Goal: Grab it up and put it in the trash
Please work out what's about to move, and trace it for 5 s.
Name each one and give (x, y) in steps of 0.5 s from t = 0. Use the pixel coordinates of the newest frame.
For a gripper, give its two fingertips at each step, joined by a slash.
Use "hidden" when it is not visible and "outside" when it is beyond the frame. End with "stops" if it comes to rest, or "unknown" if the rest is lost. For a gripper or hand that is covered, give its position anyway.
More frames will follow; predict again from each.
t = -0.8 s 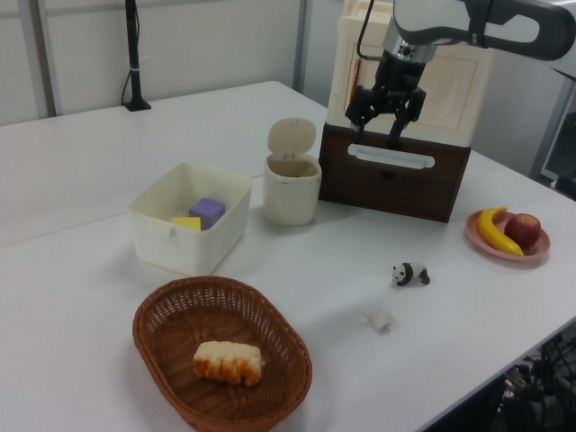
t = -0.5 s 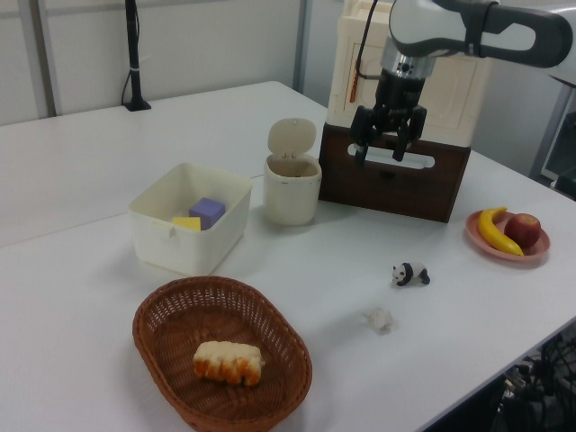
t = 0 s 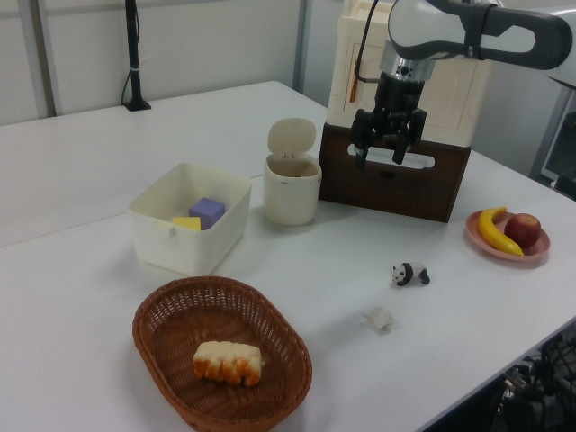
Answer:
crumpled white paper ball: (380, 320) (380, 320) (380, 320) (380, 320) (380, 320) (380, 320) (373, 308) (347, 258) (319, 164) (306, 136) (302, 130)
gripper: (396, 163)/(360, 166) (402, 194)/(364, 196) (413, 244)/(373, 247) (396, 283)/(358, 291) (393, 297)/(355, 308) (395, 305)/(357, 317) (384, 317)/(370, 323) (349, 267)/(342, 268) (317, 160)/(311, 160) (304, 132)/(299, 131) (303, 127)/(297, 126)

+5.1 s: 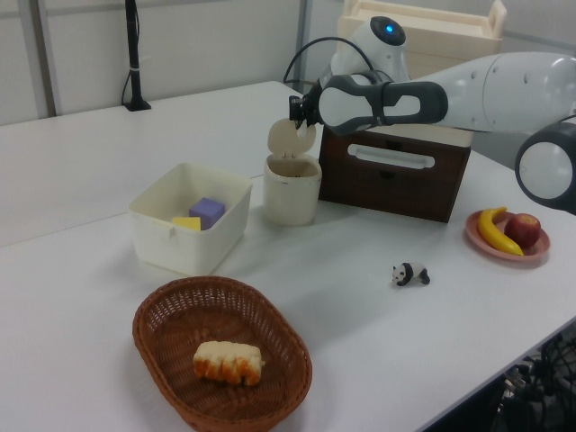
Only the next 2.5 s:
gripper: (303, 127)/(297, 126) (316, 126)/(288, 123) (319, 124)/(285, 120) (360, 148)/(324, 155) (412, 146)/(381, 158) (413, 152)/(379, 163)

